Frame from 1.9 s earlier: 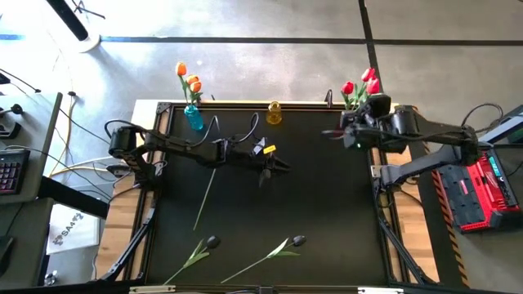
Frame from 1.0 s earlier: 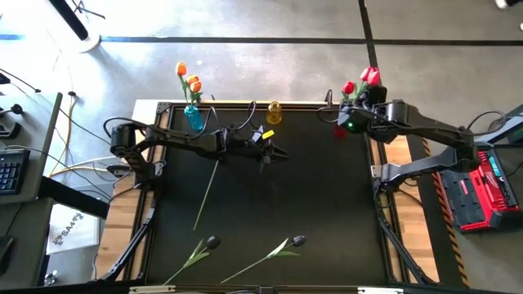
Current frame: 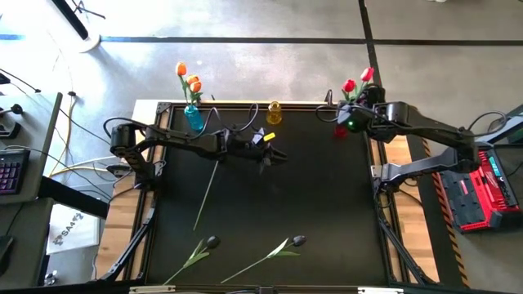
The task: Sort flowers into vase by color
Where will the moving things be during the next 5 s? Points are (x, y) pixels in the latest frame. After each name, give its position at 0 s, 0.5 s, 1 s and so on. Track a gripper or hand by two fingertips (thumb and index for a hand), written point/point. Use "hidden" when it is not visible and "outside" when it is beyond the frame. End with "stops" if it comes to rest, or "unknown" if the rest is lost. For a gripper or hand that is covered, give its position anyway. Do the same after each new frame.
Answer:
left gripper: (288, 160)/(288, 156) (287, 160)/(287, 156) (287, 156)/(287, 153) (286, 149)/(286, 146) (286, 157)/(286, 154) (277, 156)/(277, 152) (265, 159)/(266, 154) (245, 174)/(246, 167) (223, 184)/(226, 173) (213, 180)/(217, 171) (212, 178)/(214, 173)
right gripper: (355, 100)/(364, 102) (349, 108)/(359, 109) (335, 121)/(345, 120) (286, 178)/(291, 170) (290, 169)/(290, 160) (298, 163)/(297, 158) (295, 167)/(295, 164) (290, 176)/(290, 173) (291, 183)/(291, 180) (292, 189)/(292, 186) (293, 192)/(293, 189)

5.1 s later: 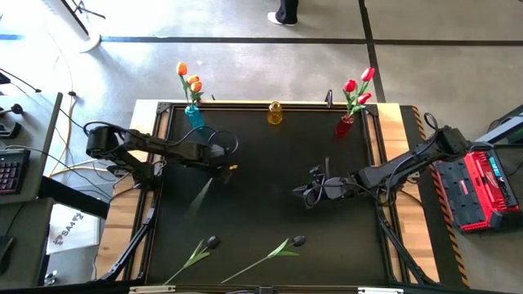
black tulip with bare stem: (208, 186) (217, 189) (254, 160) (272, 123) (274, 110) (270, 101) (273, 100) (275, 89) (276, 84) (270, 93) (269, 100)
left gripper: (212, 177)/(214, 174) (226, 178)/(229, 175) (264, 147)/(266, 144) (276, 117)/(277, 114) (278, 101)/(278, 98) (274, 93)/(274, 91) (277, 92)/(277, 90) (278, 81)/(278, 79) (281, 76)/(280, 73) (279, 84)/(276, 79) (283, 90)/(279, 81)
right gripper: (293, 193)/(293, 189) (293, 193)/(293, 189) (293, 193)/(293, 189) (293, 189)/(293, 186) (293, 181)/(293, 178) (292, 173)/(292, 171) (291, 170)/(291, 168) (291, 169)/(291, 167) (290, 170)/(290, 167) (292, 173)/(292, 170) (295, 180)/(295, 177)
hand on the left: outside outside outside outside outside outside (246, 292)/(241, 288) (248, 288)/(241, 280) (249, 281)/(242, 271) (250, 278)/(244, 267) (254, 282)/(248, 271)

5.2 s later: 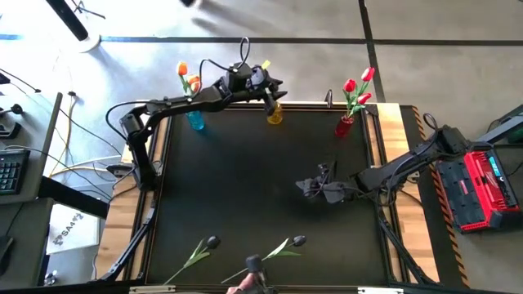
left gripper: (287, 92)/(283, 82) (288, 87)/(284, 76) (289, 75)/(283, 64) (286, 73)/(281, 61) (282, 80)/(279, 68) (277, 100)/(278, 89) (272, 126)/(277, 115) (266, 164)/(272, 154) (258, 204)/(264, 194) (251, 213)/(257, 204) (246, 224)/(253, 215)
right gripper: (296, 184)/(296, 181) (297, 188)/(297, 185) (296, 186)/(296, 183) (298, 185)/(298, 182) (300, 187)/(300, 184) (304, 191)/(304, 189) (308, 196)/(308, 194) (311, 203)/(311, 201) (315, 212)/(315, 208) (314, 211)/(314, 207) (310, 209)/(310, 206)
hand on the left: (256, 284)/(251, 274) (257, 284)/(252, 274) (254, 284)/(250, 273) (250, 287)/(245, 277) (247, 292)/(241, 282) outside outside outside outside outside outside

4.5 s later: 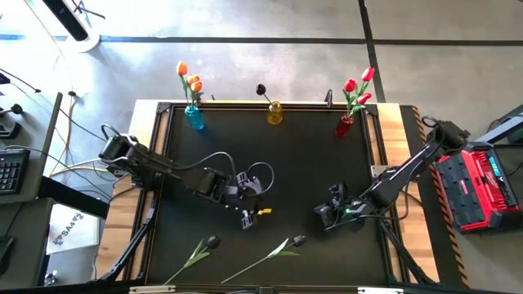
left gripper: (251, 213)/(257, 204) (246, 224)/(253, 215) (240, 234)/(248, 225) (237, 243)/(246, 234) (243, 243)/(251, 234) (249, 243)/(257, 234) (249, 244)/(257, 235) (246, 252)/(254, 243) (243, 259)/(251, 250) (256, 257)/(263, 248) (260, 256)/(266, 248)
right gripper: (314, 211)/(314, 207) (310, 209)/(310, 206) (307, 208)/(307, 205) (304, 207)/(304, 203) (304, 207)/(304, 203) (305, 207)/(305, 203) (305, 206)/(305, 203) (303, 215)/(303, 212) (294, 235)/(294, 232) (294, 241)/(294, 237) (295, 242)/(295, 238)

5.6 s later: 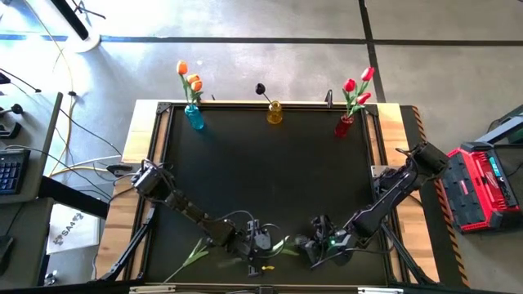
black tulip with green leaves: (266, 252) (272, 244) (284, 217) (300, 190) (308, 175) (307, 165) (307, 164) (308, 169) (308, 171) (302, 163) (297, 165)
left gripper: (262, 256)/(265, 251) (271, 246)/(273, 242) (285, 218)/(286, 215) (303, 191)/(303, 187) (310, 176)/(311, 173) (308, 166)/(309, 163) (303, 158)/(304, 154) (297, 152)/(300, 148) (291, 146)/(294, 142) (278, 146)/(280, 141) (258, 149)/(259, 146)
right gripper: (296, 243)/(296, 239) (297, 244)/(297, 237) (305, 231)/(305, 224) (313, 212)/(315, 205) (321, 188)/(326, 178) (318, 167)/(324, 159) (313, 163)/(317, 156) (312, 165)/(315, 161) (310, 165)/(311, 162) (300, 158)/(302, 155) (294, 159)/(296, 156)

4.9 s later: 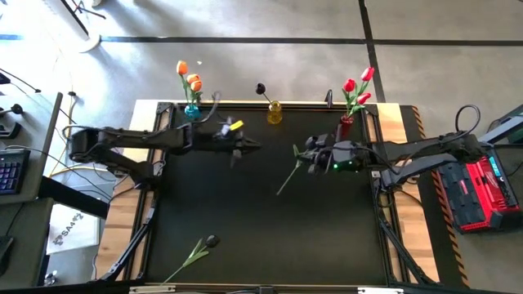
black tulip with green leaves: (300, 164) (290, 165) (290, 156) (294, 118) (286, 88) stops
left gripper: (261, 149)/(261, 145) (251, 148)/(251, 145) (244, 144)/(244, 141) (241, 154)/(241, 151) (236, 164)/(236, 160) (233, 164)/(233, 161) (230, 160)/(230, 157) (224, 164)/(225, 160) (214, 181)/(216, 177) (205, 201)/(208, 197) (199, 212)/(203, 208)
right gripper: (297, 158)/(299, 155) (287, 159)/(289, 156) (289, 148)/(291, 145) (292, 113)/(293, 109) (284, 83)/(285, 80) (279, 83)/(282, 79) (283, 87)/(287, 80) (288, 106)/(295, 97) (282, 148)/(289, 139) (281, 179)/(287, 168) (281, 197)/(286, 185)

